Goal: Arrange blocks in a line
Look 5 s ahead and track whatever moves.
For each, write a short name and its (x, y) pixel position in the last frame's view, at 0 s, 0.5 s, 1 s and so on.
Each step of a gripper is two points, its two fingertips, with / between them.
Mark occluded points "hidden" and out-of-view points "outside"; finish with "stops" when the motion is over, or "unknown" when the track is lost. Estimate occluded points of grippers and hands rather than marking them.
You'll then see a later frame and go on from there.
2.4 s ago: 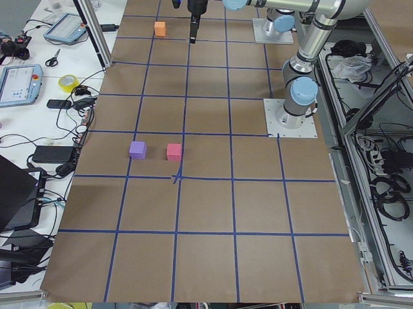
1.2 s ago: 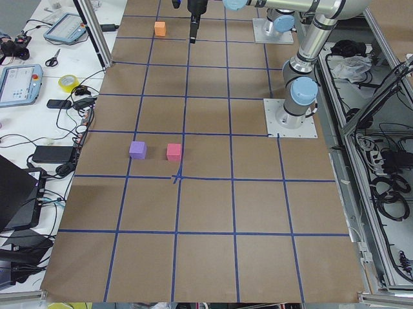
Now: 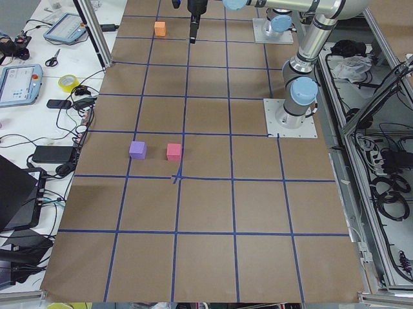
orange block: (160, 29) (160, 29) (160, 29) (160, 29) (160, 29) (159, 28) (159, 27) (160, 34) (162, 41) (164, 49) (169, 58)
robot's right gripper: outside (175, 5)/outside (161, 21)/(164, 13) (158, 31)/(160, 23) (159, 34)/(161, 25) (160, 36)/(162, 28) (159, 34)/(160, 29) (157, 31)/(158, 26) (159, 43)/(160, 38) (164, 55)/(165, 50) (169, 66)/(171, 60)

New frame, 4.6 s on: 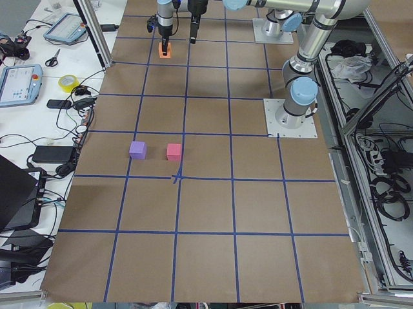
orange block: (165, 50) (169, 59) (172, 65) stops
robot's left gripper: (193, 44)/(195, 31) (192, 44)/(194, 31) (192, 44)/(194, 31) (192, 45)/(194, 32) (190, 48)/(192, 36) (185, 68)/(187, 56) (183, 85)/(185, 73) (179, 84)/(180, 72) (172, 74)/(173, 63) (168, 68)/(170, 58) (169, 70)/(171, 60)
robot's right gripper: (165, 57)/(166, 51) (170, 68)/(171, 62) (172, 72)/(173, 66) (171, 71)/(173, 62) (170, 59)/(172, 50) (172, 30)/(173, 22) (183, 6)/outside (188, 1)/outside (188, 4)/outside outside outside

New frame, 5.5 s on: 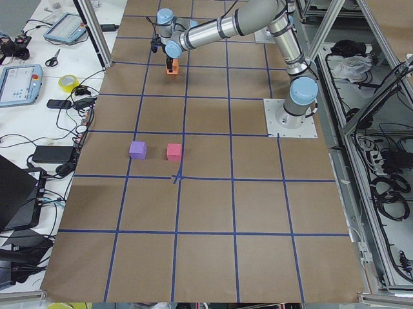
orange block: (172, 66) (170, 69) (167, 72) (164, 75) (161, 102) (159, 124) (157, 134) (155, 143) (155, 145) stops
robot's left gripper: (171, 73)/(172, 62) (172, 71)/(173, 65) (173, 69)/(173, 63) (165, 78)/(165, 72) (157, 102)/(157, 95) (159, 136)/(160, 127) (157, 152)/(158, 143) (154, 152)/(155, 143) (152, 148)/(154, 139) (153, 150)/(154, 141) (154, 151)/(155, 142)

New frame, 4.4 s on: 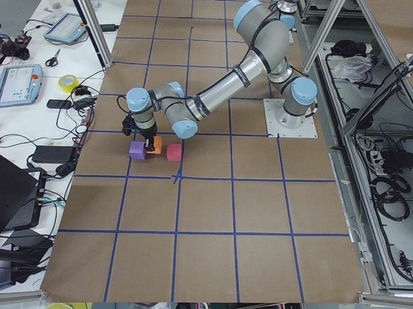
orange block: (154, 145) (154, 147) (155, 149) (155, 150) stops
robot's left gripper: (153, 150)/(154, 141) (154, 151)/(155, 142) (155, 154)/(156, 145) (154, 155)/(155, 147) (154, 156)/(155, 147) (153, 157)/(155, 149) (155, 159)/(157, 147) (154, 160)/(157, 145) (153, 162)/(156, 146) (154, 144)/(157, 128) (168, 106)/(170, 91)

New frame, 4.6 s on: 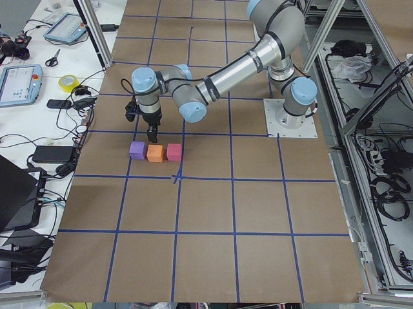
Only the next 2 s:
robot's left gripper: (156, 140)/(158, 124) (171, 100)/(173, 84) (184, 63)/(181, 49) (189, 45)/(187, 34) (189, 41)/(189, 29)

